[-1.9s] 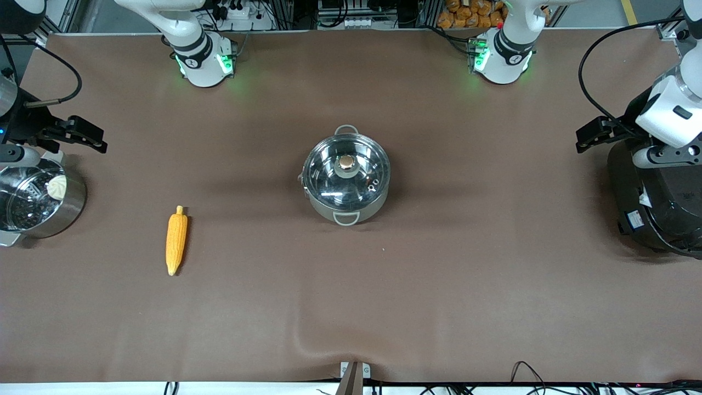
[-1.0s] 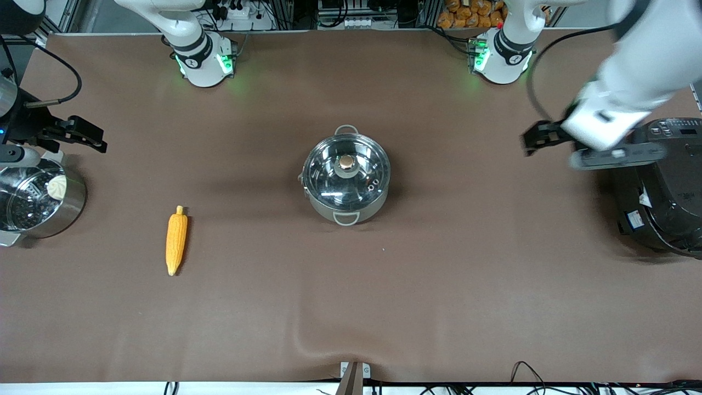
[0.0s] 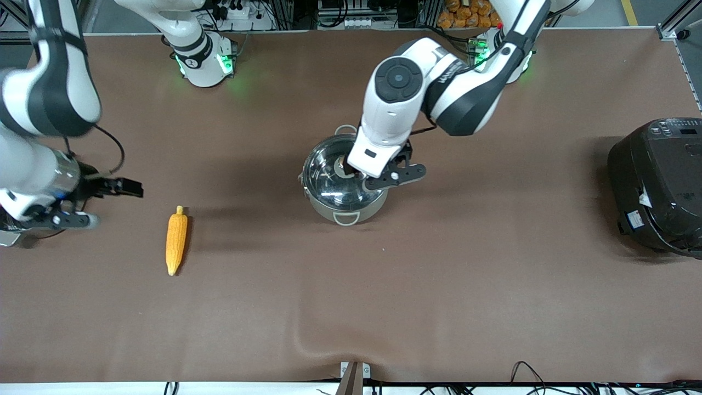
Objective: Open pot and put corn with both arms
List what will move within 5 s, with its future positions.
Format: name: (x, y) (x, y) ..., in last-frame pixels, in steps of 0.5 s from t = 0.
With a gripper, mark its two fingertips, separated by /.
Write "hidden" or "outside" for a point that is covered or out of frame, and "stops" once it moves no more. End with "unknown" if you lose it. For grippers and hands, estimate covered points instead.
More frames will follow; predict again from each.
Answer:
yellow corn cob: (175, 240) (175, 240) (175, 240) (175, 240) (175, 240) (174, 240) (169, 241) (166, 239) (172, 233) (189, 221) (222, 209)
glass pot lid with knob: (347, 170) (347, 170) (347, 170) (347, 170) (347, 170) (347, 170) (347, 170) (347, 170) (347, 170) (355, 172) (408, 176)
robot's left gripper: (355, 174)/(390, 165) (335, 170)/(368, 160) (331, 169)/(362, 160) (328, 166)/(357, 156) (331, 168)/(355, 159) (334, 171)/(358, 163) (335, 171)/(357, 163) (336, 170)/(356, 164) (337, 169)/(353, 164) (339, 169)/(356, 163) (393, 170)/(412, 163)
robot's right gripper: (104, 194)/(140, 194) (141, 223)/(172, 219) (151, 233)/(181, 228) (155, 242)/(184, 236) (157, 243)/(185, 236) (166, 241)/(179, 238) (162, 242)/(175, 239) (157, 239)/(168, 236) (166, 232)/(177, 229) (183, 221)/(195, 218) (214, 210)/(226, 207)

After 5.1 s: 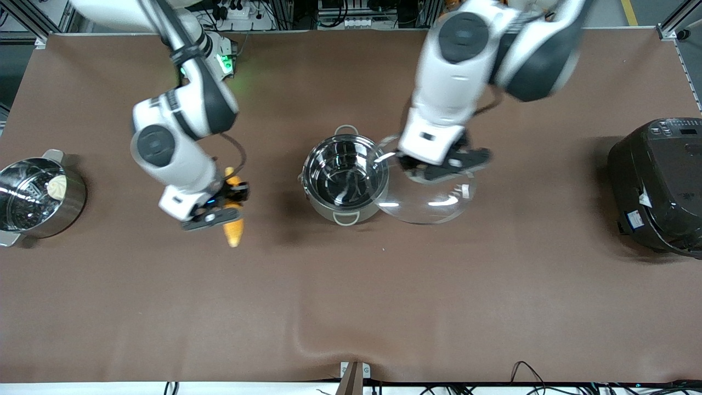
yellow corn cob: (231, 206) (288, 183) (320, 181) (332, 179) (341, 176) (346, 173) stops
glass pot lid with knob: (424, 178) (499, 192) (525, 201) (518, 202) (505, 201) (498, 200) stops
robot's left gripper: (414, 173)/(434, 167) (501, 189)/(521, 185) (530, 203)/(547, 199) (512, 200)/(527, 198) (500, 200)/(515, 198) (491, 199)/(511, 197) (500, 208)/(531, 205) (534, 199)/(571, 193) (565, 181)/(608, 173) (556, 157)/(602, 153) (560, 140)/(609, 136)
robot's right gripper: (228, 206)/(240, 203) (282, 180)/(294, 175) (310, 180)/(321, 174) (330, 175)/(340, 170) (334, 177)/(343, 172) (333, 175)/(356, 165) (315, 183)/(346, 174) (257, 206)/(292, 198) (155, 210)/(193, 200) (85, 186)/(130, 178) (43, 158)/(93, 154)

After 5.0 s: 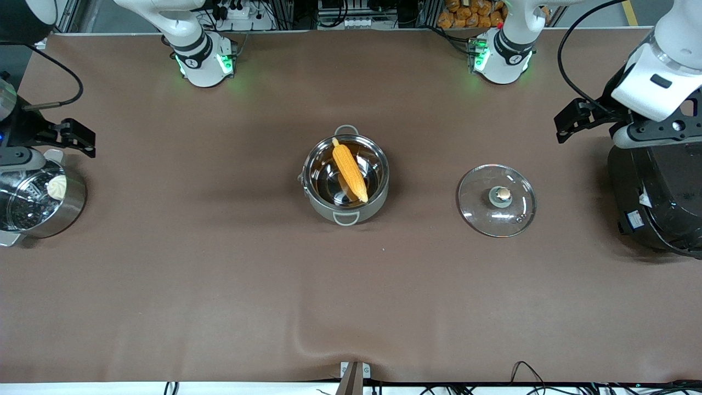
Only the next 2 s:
robot's left gripper: (560, 139)/(609, 135) (574, 134)/(624, 134) (582, 151)/(630, 152) (584, 154)/(631, 155) (587, 145)/(635, 147)
robot's right gripper: (41, 158)/(91, 154) (36, 153)/(83, 151) (32, 147)/(79, 145) stops

